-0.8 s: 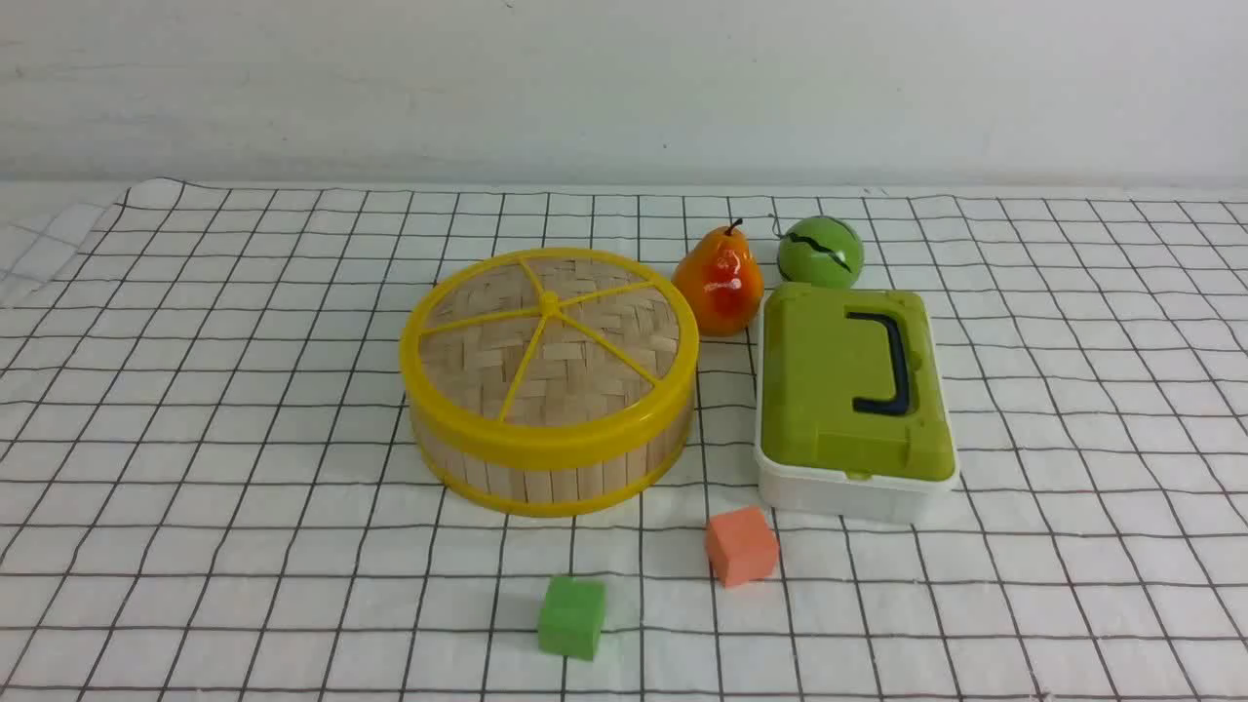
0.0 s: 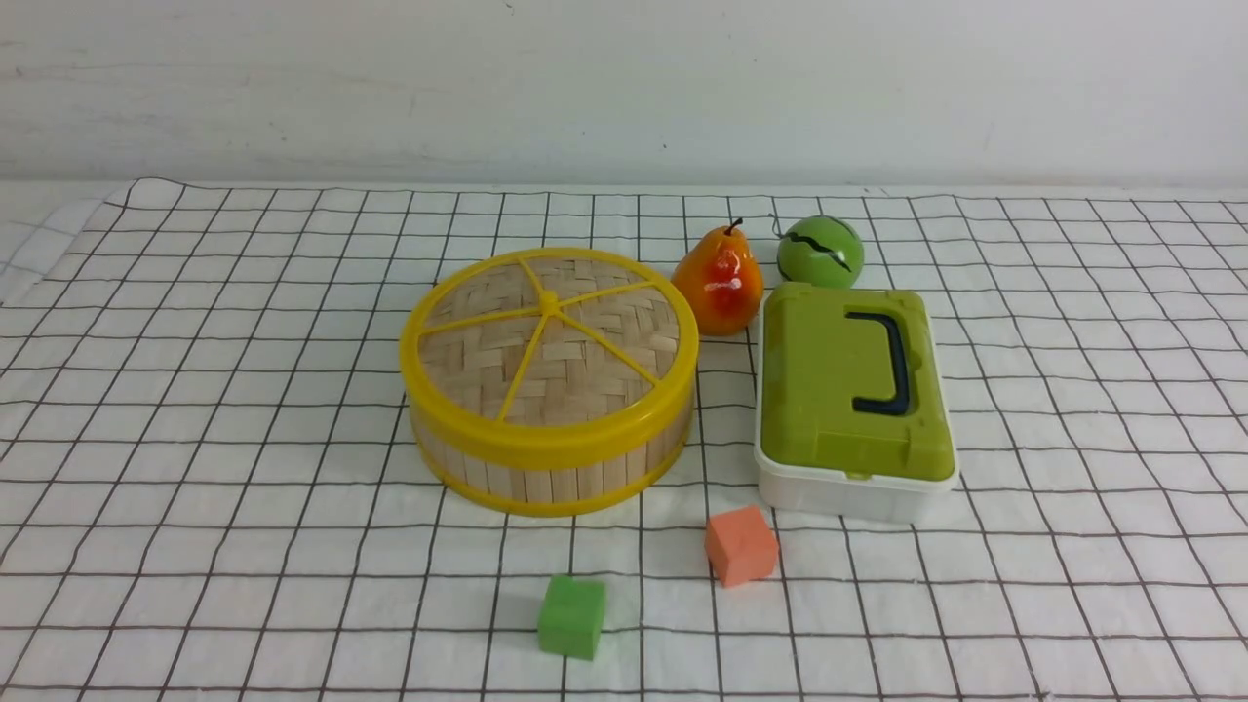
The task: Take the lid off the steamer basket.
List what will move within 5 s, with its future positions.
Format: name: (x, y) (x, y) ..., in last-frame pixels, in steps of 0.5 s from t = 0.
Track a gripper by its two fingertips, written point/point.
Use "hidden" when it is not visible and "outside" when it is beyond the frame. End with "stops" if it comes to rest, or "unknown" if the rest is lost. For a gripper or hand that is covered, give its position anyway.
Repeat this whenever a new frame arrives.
yellow-rimmed woven bamboo steamer lid: (550, 349) (550, 349) (550, 349) (550, 349) (550, 349) (550, 349) (548, 351) (547, 352) (525, 338) (420, 261) (315, 185)
robot's left gripper: outside outside outside outside outside outside (393, 374)/(393, 374) (516, 275)/(521, 275) (523, 298)/(573, 307) (544, 291)/(561, 295) (381, 42)/(401, 47)

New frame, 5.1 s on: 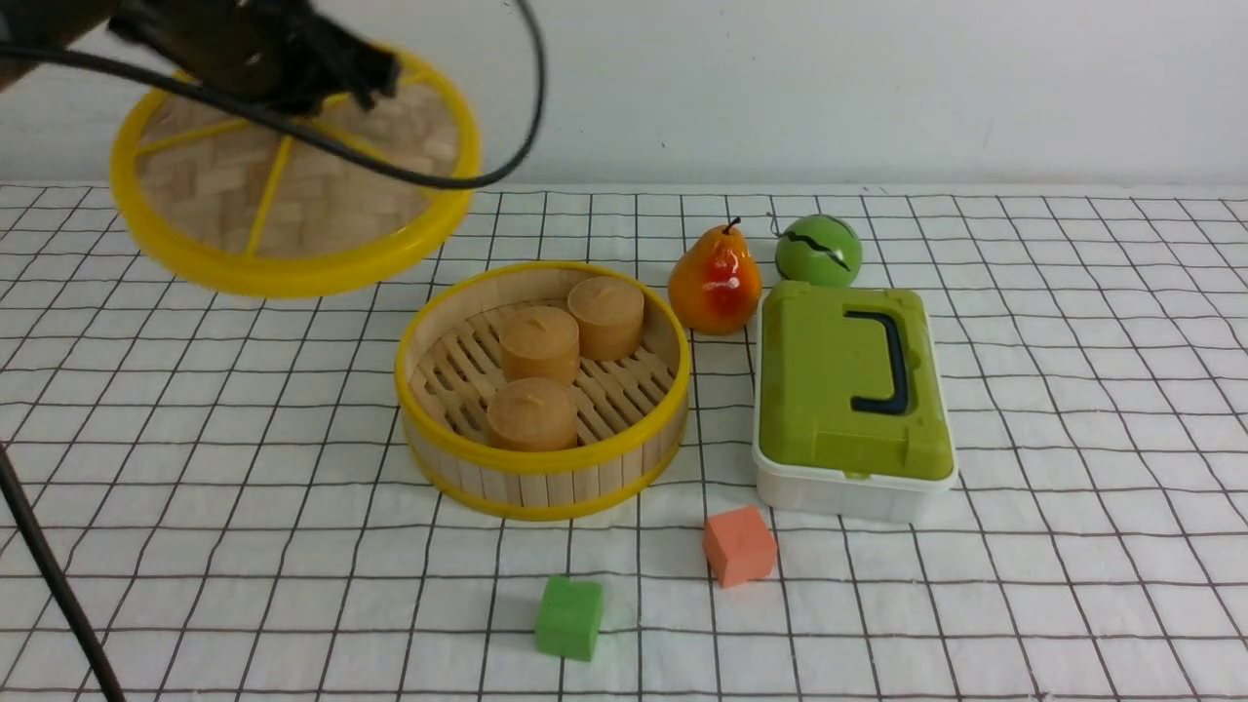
yellow-rimmed woven bamboo steamer lid: (294, 170) (238, 396) stops
robot's left gripper: (290, 95)/(310, 99) (227, 335)/(245, 337) (164, 212)/(210, 212) (95, 137)/(95, 137) (8, 459)/(8, 459) outside outside stops

